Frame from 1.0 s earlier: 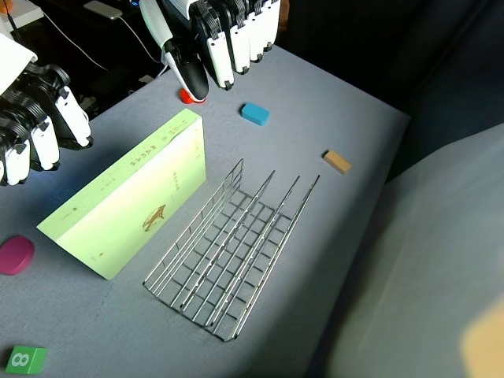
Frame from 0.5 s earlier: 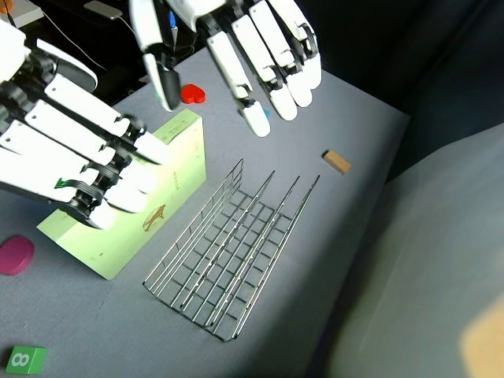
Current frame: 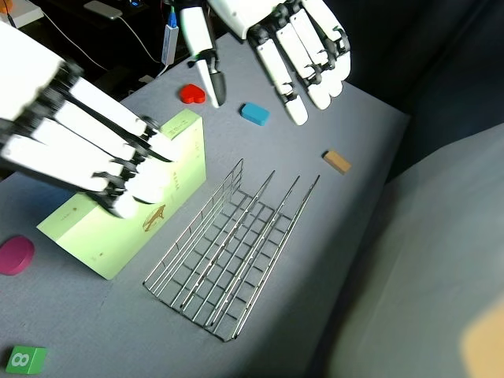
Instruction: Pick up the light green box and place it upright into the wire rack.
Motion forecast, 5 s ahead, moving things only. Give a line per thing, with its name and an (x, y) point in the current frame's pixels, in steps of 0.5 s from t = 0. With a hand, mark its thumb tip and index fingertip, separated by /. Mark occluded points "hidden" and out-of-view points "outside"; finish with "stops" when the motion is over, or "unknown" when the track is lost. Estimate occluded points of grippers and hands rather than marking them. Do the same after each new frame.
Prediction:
light green box: (135, 195) (135, 195) (135, 195) (133, 197) (131, 199) (129, 200) (121, 186) (127, 178) (146, 182) (165, 190) (184, 199)
left robot hand: (98, 118)/(175, 154) (115, 129)/(192, 156) (131, 140)/(208, 158) (136, 146)/(204, 160) (138, 151)/(194, 161) (140, 156)/(185, 163) (128, 138)/(182, 139) (130, 115)/(193, 112) (151, 113)/(214, 109) (176, 125)/(236, 121) (199, 139)/(255, 136)
right robot hand: (218, 106)/(302, 123) (237, 97)/(318, 111) (257, 89)/(335, 99) (262, 87)/(338, 96) (263, 86)/(338, 96) (264, 85)/(339, 96) (262, 86)/(337, 97) (260, 87)/(333, 98) stops

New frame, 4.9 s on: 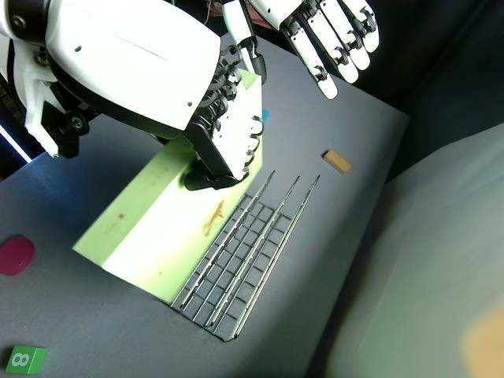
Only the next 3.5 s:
light green box: (181, 195) (194, 213) (199, 221) (201, 223) (206, 222) stops
left robot hand: (197, 134)/(254, 130) (209, 158)/(261, 159) (213, 172)/(260, 175) (213, 174)/(259, 177) (208, 172)/(268, 179) (196, 163)/(274, 167) (149, 161)/(227, 160) (94, 161)/(168, 156)
right robot hand: (261, 85)/(332, 98) (261, 86)/(333, 98) (260, 86)/(332, 98) (255, 88)/(328, 102) (239, 97)/(312, 116) (227, 104)/(300, 125) (216, 108)/(285, 129) (206, 113)/(268, 131)

